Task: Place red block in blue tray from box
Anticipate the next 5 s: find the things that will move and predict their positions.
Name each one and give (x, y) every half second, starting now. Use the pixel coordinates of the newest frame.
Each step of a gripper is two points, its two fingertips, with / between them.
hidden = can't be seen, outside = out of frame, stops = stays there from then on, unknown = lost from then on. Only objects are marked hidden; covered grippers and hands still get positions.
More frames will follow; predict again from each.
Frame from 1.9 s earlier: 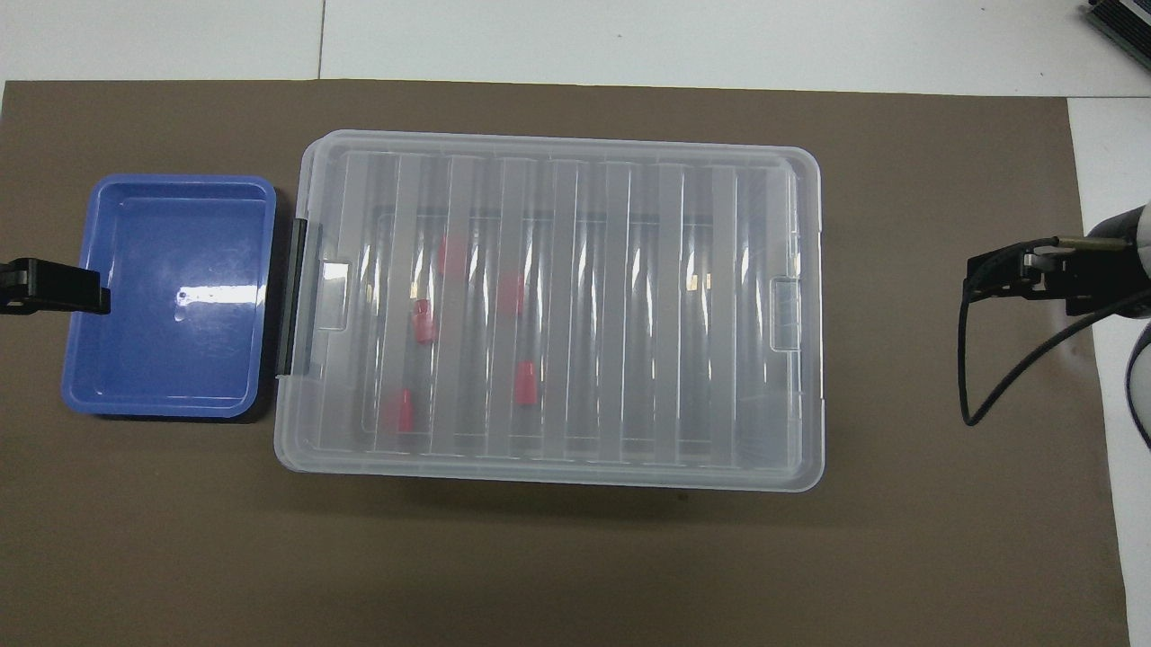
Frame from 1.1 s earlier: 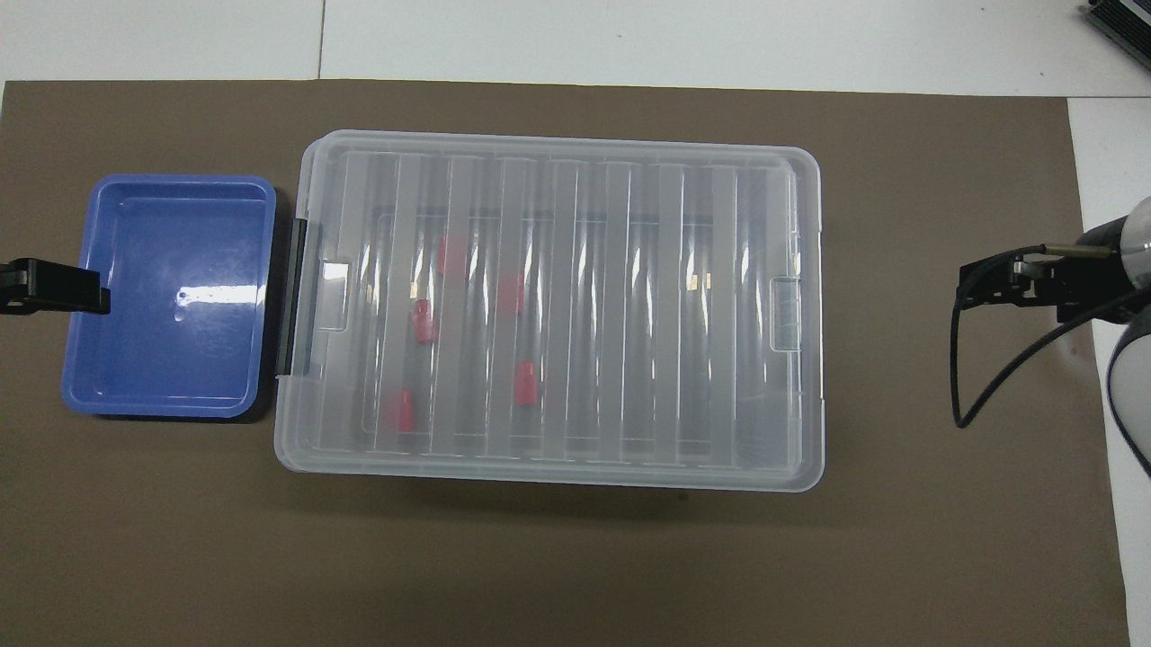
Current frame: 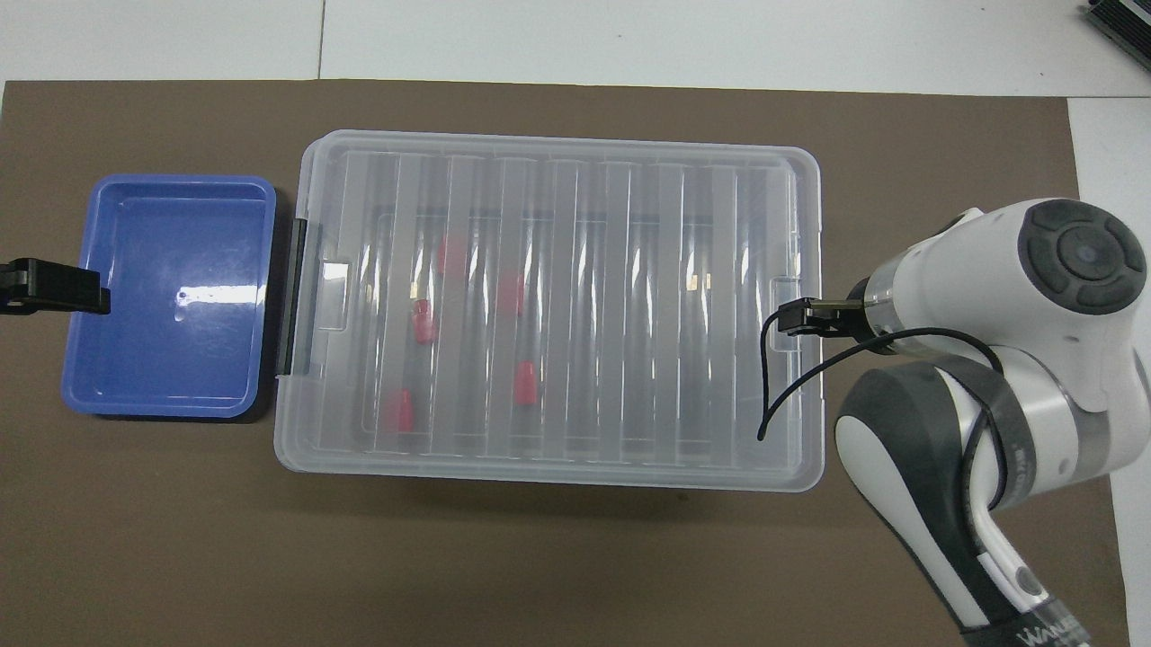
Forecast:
clear plastic lid: (559, 309) (578, 309) (650, 312) (702, 314) (740, 316) (756, 316) stops
robot's left gripper: (95, 299)/outside (95, 299)/outside (95, 299)/outside (95, 299)/outside (117, 301)/(10, 308) (315, 289)/(223, 319) (422, 305)/(346, 323) (423, 295)/(356, 313) (444, 306)/(382, 321) (444, 307)/(383, 323) (448, 309)/(390, 326)
robot's right gripper: (873, 331)/(796, 326) (894, 342)/(818, 335) (973, 333)/(897, 333) (1022, 332)/(947, 337) (1064, 337)/(989, 342) (1077, 339)/(1002, 342) (1104, 317)/(1017, 321) (1123, 295)/(1022, 282) (1136, 304)/(1034, 287) (1115, 310)/(1018, 293) (1117, 307)/(1018, 293)

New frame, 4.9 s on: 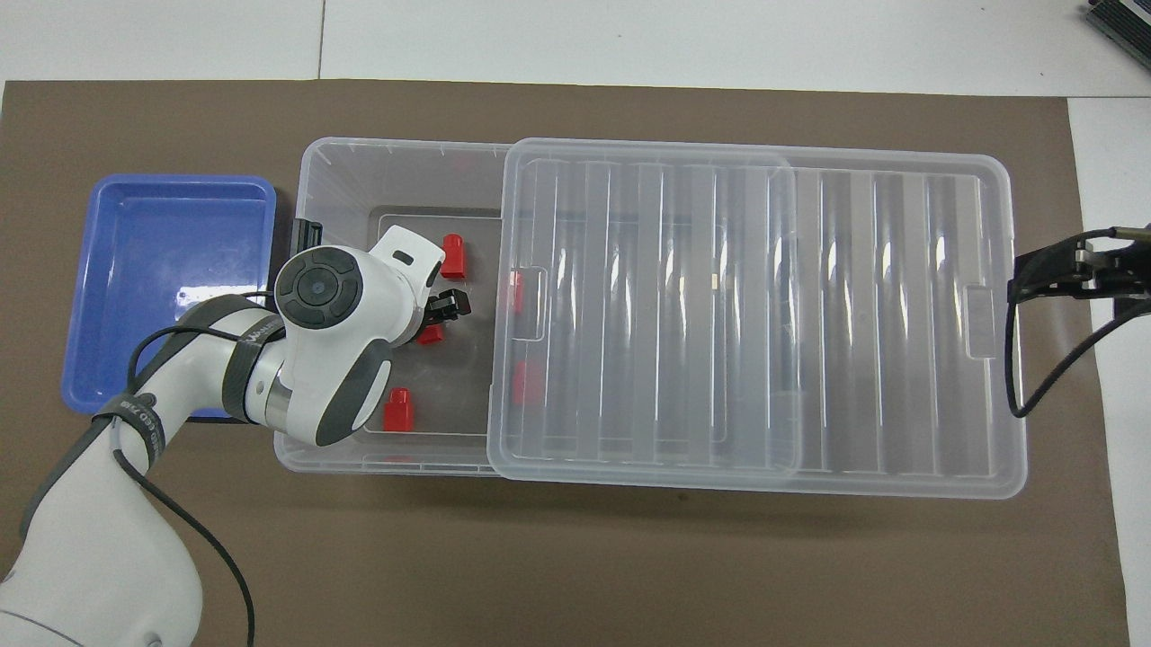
clear plastic lid: (757, 316) (757, 316) (757, 316) (757, 316) (757, 316) (757, 316) (719, 315) (648, 312) (597, 311) (575, 309) (566, 309)
red block: (426, 323) (425, 325) (419, 322) (399, 309) (353, 297) (237, 291) (142, 287) (122, 294) (152, 295) (172, 303) (176, 304)
robot's left gripper: (449, 308)/(389, 326) (441, 314)/(401, 325) (430, 318)/(408, 325) (402, 293)/(379, 303) (387, 289)/(364, 302) (273, 278)/(243, 291) (115, 279)/(85, 280) (133, 298)/(106, 297) (166, 294)/(141, 292) (186, 302)/(163, 300) (192, 305)/(158, 302)
robot's right gripper: (1116, 307)/(1017, 293) (1117, 309)/(1018, 294) (1119, 309)/(1020, 294) (1101, 290)/(1022, 278) (1070, 286)/(1068, 286) (1045, 303)/(1045, 303) (992, 296)/(991, 296) (913, 294)/(912, 294) (861, 300)/(860, 300) (843, 304)/(842, 304) (832, 307)/(831, 307)

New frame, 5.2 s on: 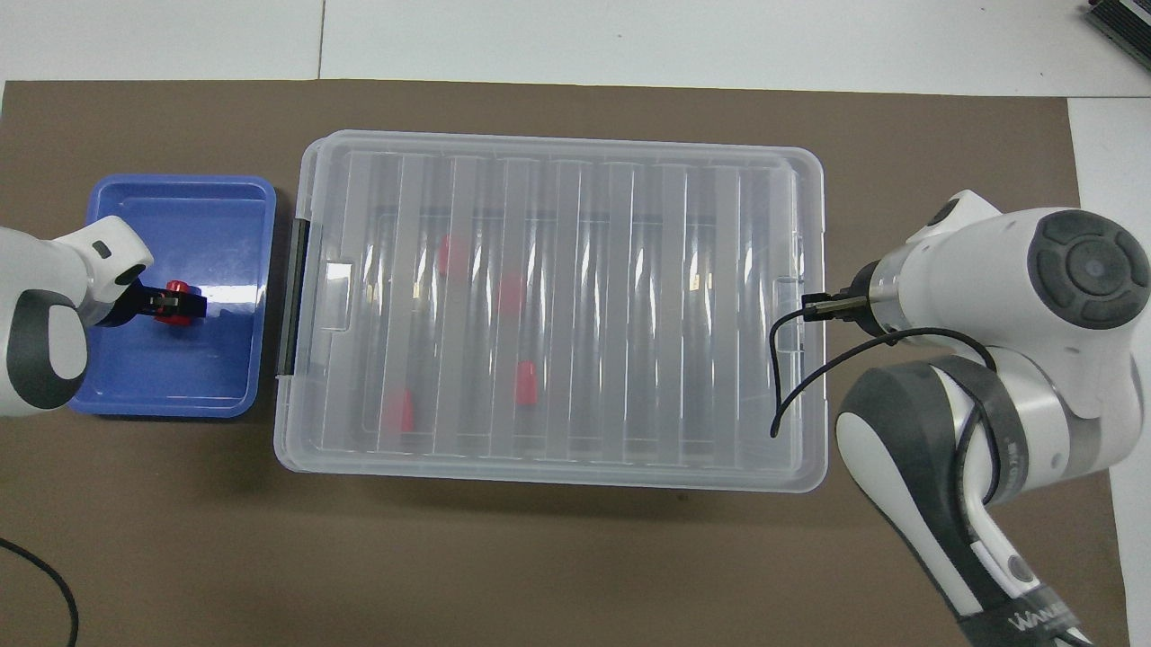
robot's left gripper: (196, 306)/(140, 302) (99, 306)/(15, 301) (104, 325)/(11, 313) (133, 345)/(34, 328) (155, 343)/(54, 331) (160, 340)/(58, 334) (156, 339)/(54, 334) stops
robot's right gripper: (832, 307)/(831, 307) (831, 307)/(830, 307) (829, 307)/(828, 307) (825, 308)/(824, 308) (906, 316)/(893, 316) (1078, 296)/(994, 281) (1139, 290)/(1039, 273) (1134, 300)/(1034, 284) (1128, 306)/(1027, 293) stops

